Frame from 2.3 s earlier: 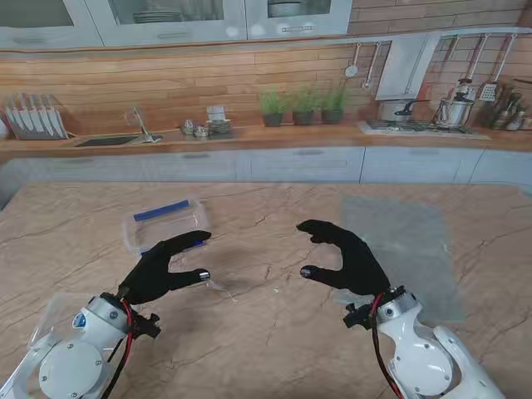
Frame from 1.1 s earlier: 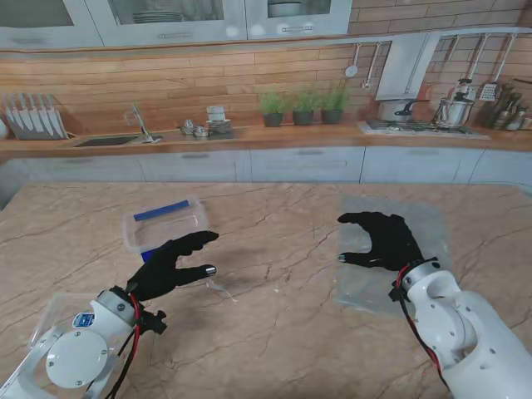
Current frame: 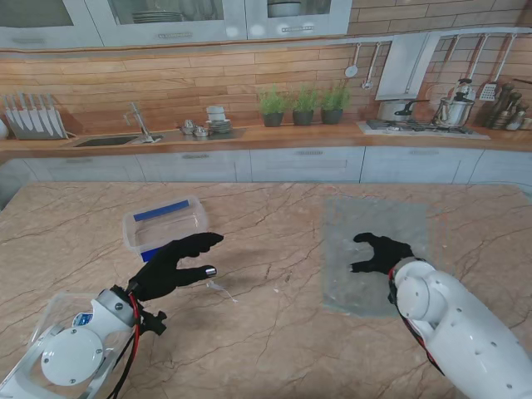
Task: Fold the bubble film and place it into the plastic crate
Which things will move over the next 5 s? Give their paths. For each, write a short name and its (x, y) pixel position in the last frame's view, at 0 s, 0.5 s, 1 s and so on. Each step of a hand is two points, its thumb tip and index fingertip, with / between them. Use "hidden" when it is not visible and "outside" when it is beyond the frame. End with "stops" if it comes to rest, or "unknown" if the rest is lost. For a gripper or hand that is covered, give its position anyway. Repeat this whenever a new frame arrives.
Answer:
translucent blue bubble film: (378, 258) (325, 269) (301, 282) (303, 295) (305, 302) stops
left robot hand: (214, 271)/(223, 238) (210, 272)/(218, 237) (210, 272)/(217, 238) (211, 273)/(219, 240) (217, 274)/(223, 242) (243, 266)/(240, 235) (250, 252)/(247, 223) (253, 251)/(251, 223) (259, 255)/(255, 227) (263, 258)/(259, 230) (262, 256)/(262, 234)
right robot hand: (351, 268)/(354, 239) (308, 273)/(307, 247) (292, 294)/(286, 267) (297, 313)/(291, 290) (297, 314)/(293, 294) (299, 284)/(296, 260) (312, 257)/(311, 229) (320, 253)/(320, 223) (326, 254)/(328, 222) (330, 256)/(333, 224) (332, 254)/(330, 234)

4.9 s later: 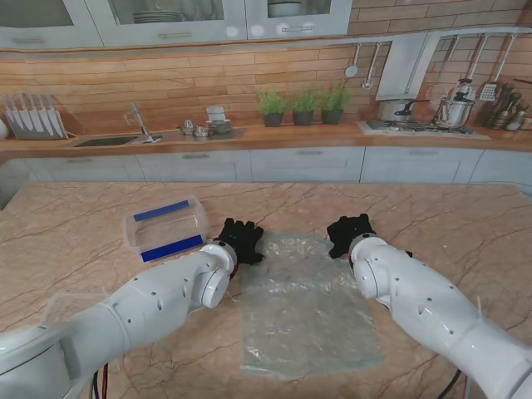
translucent blue bubble film: (306, 304) (304, 306) (303, 303) (300, 284) (292, 262) (287, 260) (284, 278) (283, 307) (289, 327) (294, 314) (296, 297)
left robot hand: (263, 257)/(262, 231) (258, 254)/(262, 244) (257, 249)/(261, 243) (251, 231)/(254, 225) (245, 210)/(249, 204) (240, 208)/(247, 201) (239, 226)/(248, 219) (240, 255)/(251, 249) (236, 274)/(250, 269) (233, 265)/(247, 259) (233, 251)/(248, 244)
right robot hand: (331, 254)/(329, 232) (334, 253)/(331, 244) (329, 244)/(327, 237) (323, 222)/(322, 215) (317, 202)/(315, 194) (315, 204)/(311, 195) (319, 226)/(313, 218) (322, 255)/(314, 248) (322, 269)/(313, 263) (328, 260)/(320, 253) (334, 247)/(326, 240)

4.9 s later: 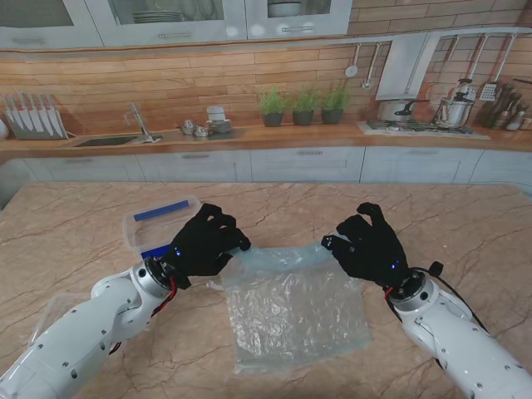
translucent blue bubble film: (296, 300) (298, 286) (296, 277) (297, 305) (298, 330) (300, 334) (301, 338) (300, 340) (300, 342) stops
left robot hand: (231, 254)/(246, 248) (241, 238)/(256, 231) (244, 240)/(258, 233) (244, 271)/(258, 264) (245, 300)/(259, 294) (252, 312)/(265, 300) (258, 317)/(269, 299) (257, 323)/(270, 299) (254, 324)/(269, 297) (257, 307)/(267, 287) (274, 304)/(283, 296)
right robot hand: (332, 250)/(324, 244) (341, 236)/(332, 227) (345, 238)/(338, 229) (341, 266)/(332, 257) (338, 294)/(328, 282) (342, 306)/(336, 285) (348, 309)/(344, 285) (349, 309)/(349, 284) (356, 311)/(357, 282) (370, 309)/(374, 277) (364, 295)/(368, 265)

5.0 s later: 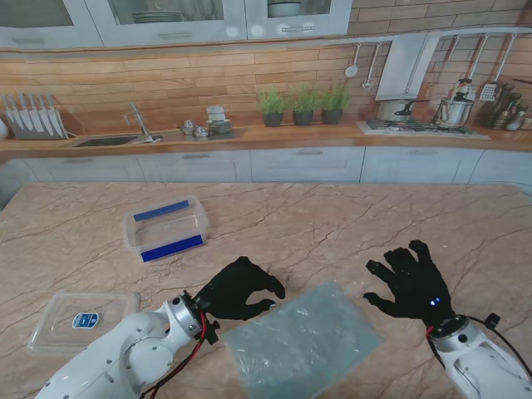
translucent blue bubble film: (300, 345) (301, 345) (301, 345) (301, 345) (301, 345) (301, 346) (294, 343) (291, 340) (290, 329) (290, 307) (284, 286)
left robot hand: (274, 304)/(283, 296) (271, 306)/(282, 301) (270, 320)/(281, 309) (268, 323)/(278, 313) (267, 322)/(277, 313) (266, 322)/(276, 313) (263, 318)/(272, 309) (260, 310)/(269, 299) (262, 300)/(269, 287) (269, 288)/(274, 274) (276, 278)/(276, 265)
right robot hand: (364, 295)/(368, 265) (335, 288)/(332, 255) (330, 297)/(323, 263) (325, 292)/(317, 260) (327, 296)/(318, 267) (330, 298)/(321, 284) (317, 289)/(313, 280) (311, 282)/(309, 273) (312, 269)/(312, 261) (315, 248)/(316, 239) (313, 233)/(316, 225)

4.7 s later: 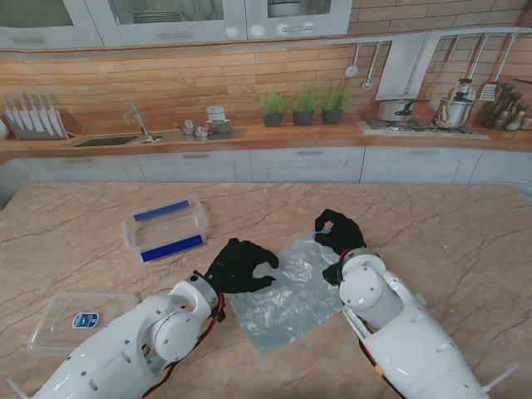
translucent blue bubble film: (288, 293) (282, 281) (283, 283) (279, 284) (276, 286) (276, 288) (276, 290) (278, 293) stops
left robot hand: (274, 279)/(275, 266) (278, 276)/(277, 264) (285, 276)/(279, 267) (284, 257)/(278, 261) (280, 243)/(277, 255) (278, 241)/(280, 256) (282, 247)/(278, 260) (285, 250)/(275, 263) (278, 249)/(272, 263) (285, 266)/(266, 257) (275, 267)/(261, 252)
right robot hand: (315, 238)/(318, 229) (311, 229)/(314, 221) (300, 234)/(303, 223) (285, 229)/(287, 221) (274, 226)/(273, 221) (265, 231)/(264, 219) (262, 229)/(260, 219) (263, 228)/(259, 215) (258, 234)/(255, 220) (258, 228)/(255, 213) (272, 222)/(270, 207)

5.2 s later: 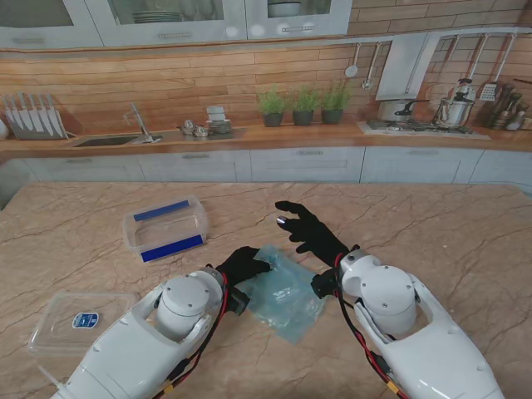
translucent blue bubble film: (282, 294) (286, 297) (286, 300) (285, 301) (286, 303) (287, 297) (283, 280) stops
left robot hand: (271, 268)/(259, 250) (269, 273)/(262, 254) (267, 276)/(263, 255) (263, 281)/(260, 253) (265, 284)/(266, 255) (266, 280)/(266, 252) (266, 258)/(259, 229) (260, 242)/(253, 217) (272, 246)/(267, 225) (279, 264)/(276, 238) (274, 273)/(277, 251)
right robot hand: (278, 220)/(276, 204) (295, 251)/(293, 247) (291, 280)/(294, 252) (287, 288)/(293, 249) (291, 289)/(293, 260) (293, 285)/(295, 258) (293, 271)/(293, 239) (285, 268)/(278, 239) (284, 270)/(274, 243) (286, 267)/(274, 247) (287, 264)/(277, 251)

